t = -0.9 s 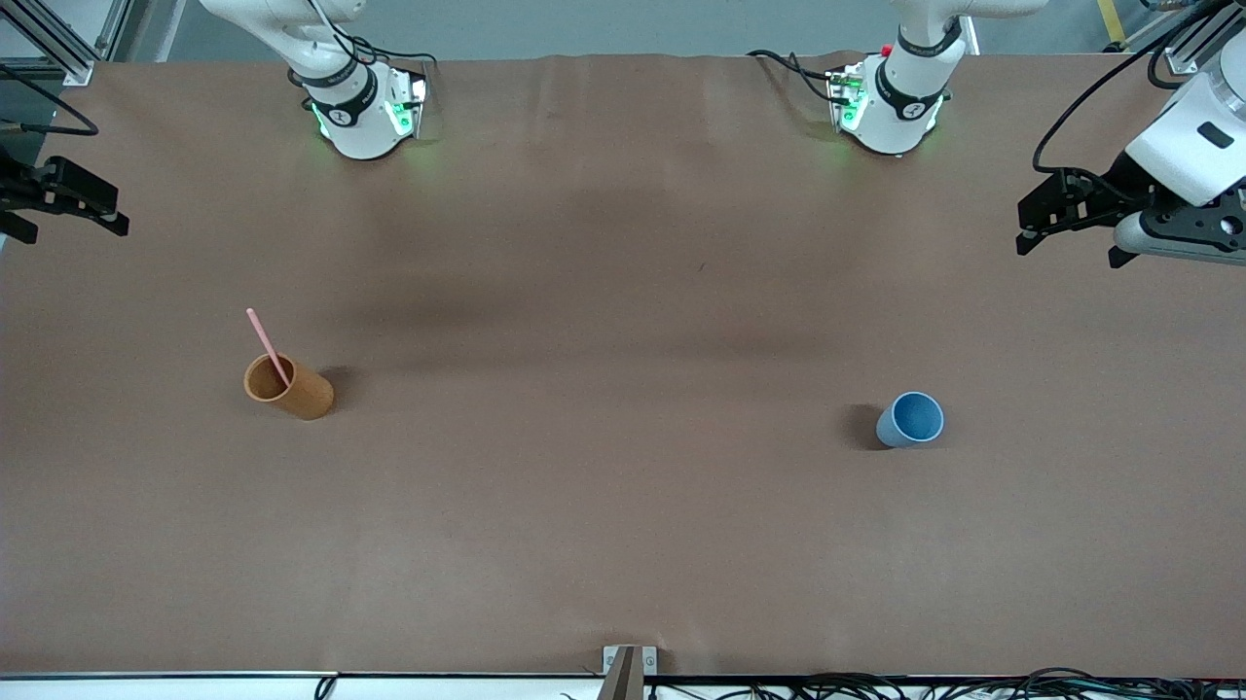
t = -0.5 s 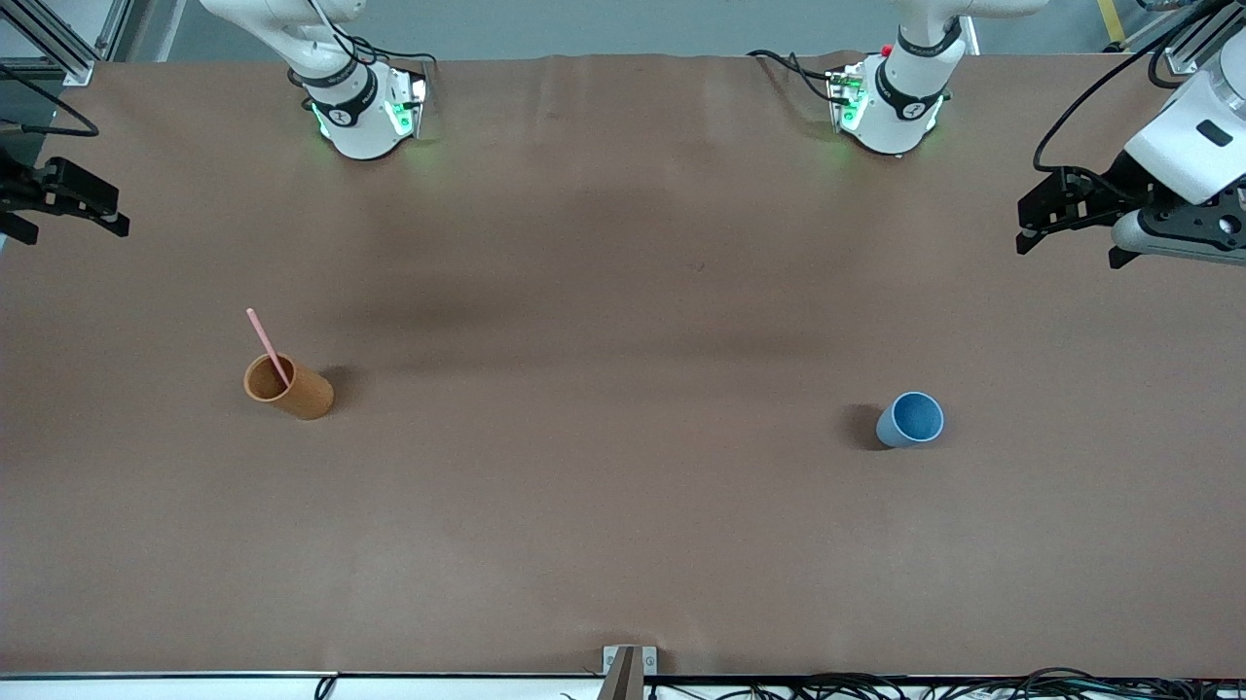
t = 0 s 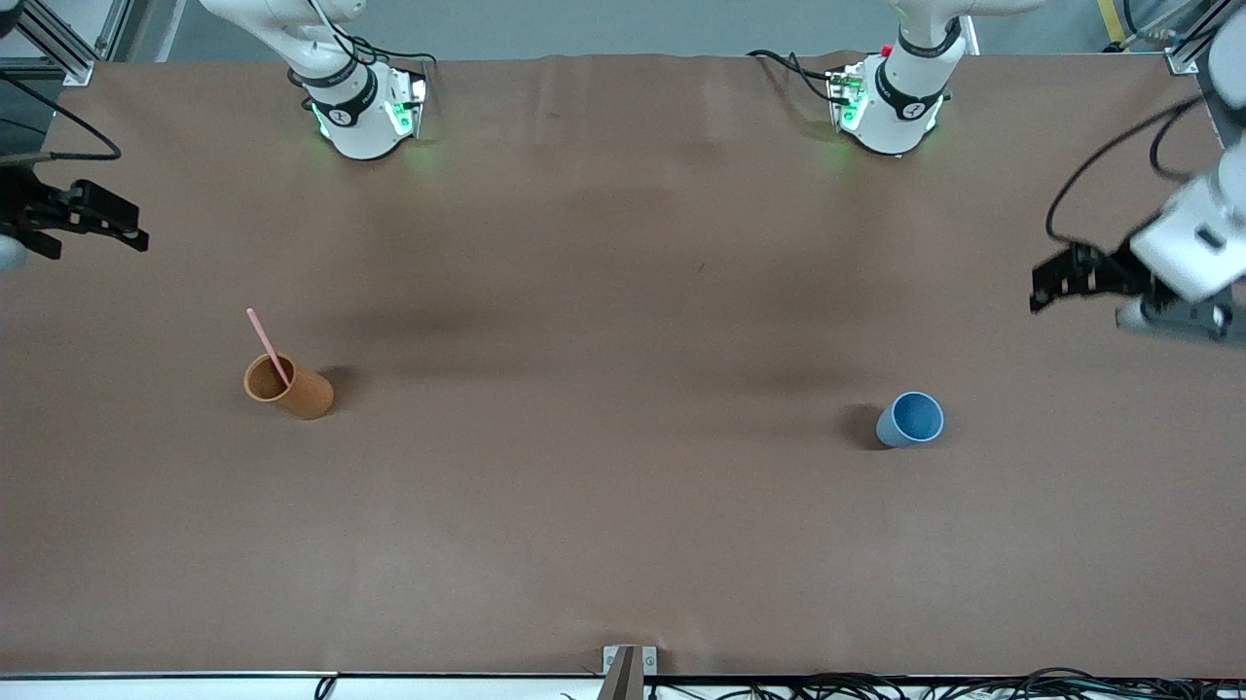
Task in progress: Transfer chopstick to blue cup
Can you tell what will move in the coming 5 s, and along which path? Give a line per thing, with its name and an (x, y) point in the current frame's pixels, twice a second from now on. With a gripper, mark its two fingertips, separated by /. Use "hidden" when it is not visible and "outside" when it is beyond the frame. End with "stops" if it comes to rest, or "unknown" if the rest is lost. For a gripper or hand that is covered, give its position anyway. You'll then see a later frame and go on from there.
pink chopstick: (274, 358) (274, 358) (274, 358) (274, 358) (274, 358) (274, 358) (274, 358) (270, 352) (249, 323) (227, 294) (347, 279)
blue cup: (909, 420) (909, 420) (909, 420) (906, 421) (882, 421) (824, 414) (735, 384) (664, 360) stops
robot's left gripper: (1036, 307)/(1114, 320) (958, 422)/(1016, 429) (917, 423)/(970, 427) (922, 423)/(946, 425) (928, 430)/(931, 430) (837, 410)/(840, 410) (704, 355)/(707, 355) (684, 353)/(686, 353) (681, 354)/(689, 353) (687, 362)/(736, 353) (906, 361)/(978, 363)
robot's right gripper: (63, 251)/(144, 244) (127, 288)/(193, 282) (178, 297)/(235, 292) (216, 307)/(259, 303) (234, 312)/(262, 310) (239, 314)/(259, 313) (246, 314)/(263, 313) (248, 317)/(253, 317) (222, 291)/(228, 291) (173, 242)/(179, 242) (271, 230)/(278, 231)

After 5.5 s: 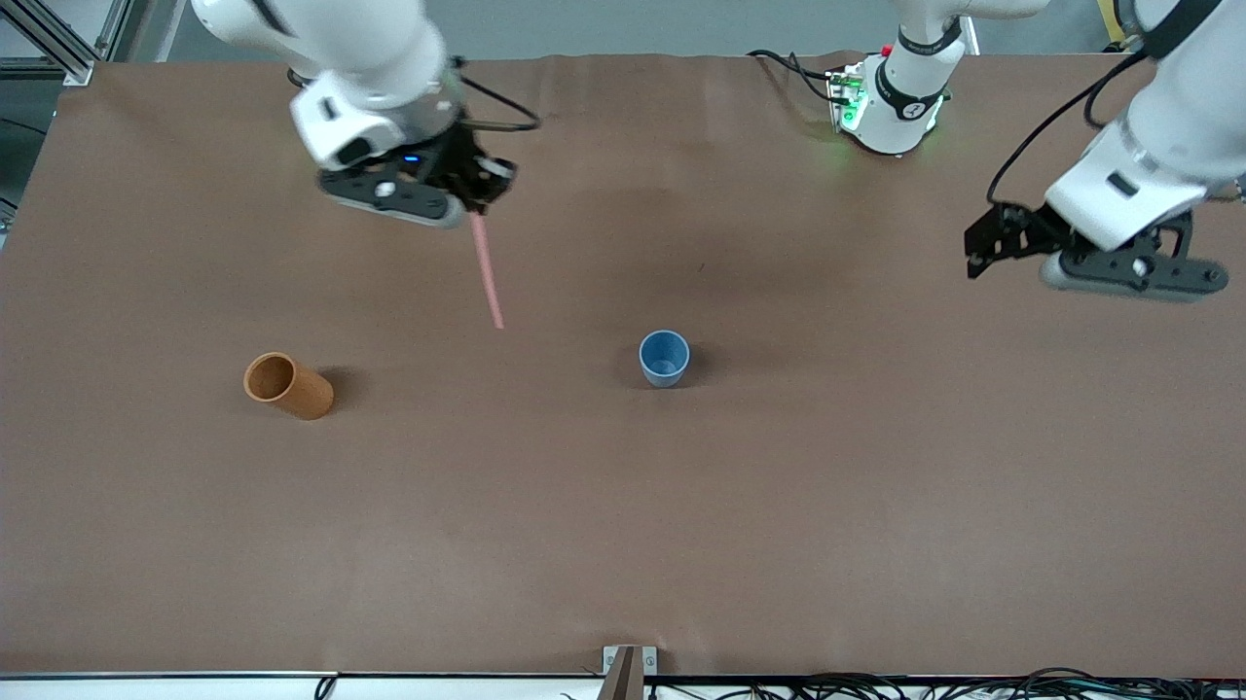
pink chopstick: (487, 266) (610, 279) (674, 291) (673, 302) (663, 330) stops
robot's left gripper: (975, 269)/(1057, 280) (986, 238)/(1069, 250) (1000, 243)/(1082, 253) (1007, 246)/(1091, 256) stops
robot's right gripper: (482, 206)/(489, 208) (652, 235)/(659, 237) (680, 230)/(686, 232) (676, 244)/(682, 246) (664, 249)/(695, 259) (590, 257)/(652, 275) (343, 268)/(419, 278) (173, 233)/(248, 240) (90, 209)/(164, 217) (26, 182)/(114, 183) (42, 225)/(128, 224)

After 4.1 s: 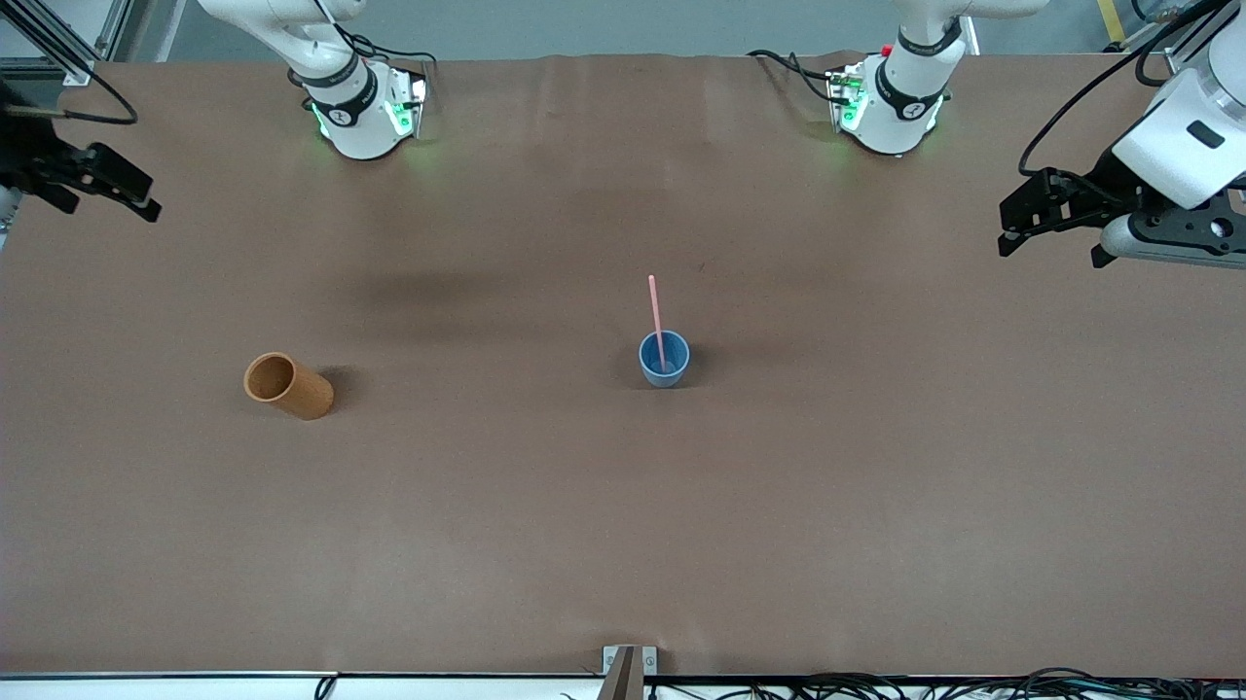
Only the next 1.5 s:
robot's right gripper: (75, 206)/(151, 213) (28, 189)/(116, 189) (43, 227)/(130, 226) (51, 229)/(136, 226)

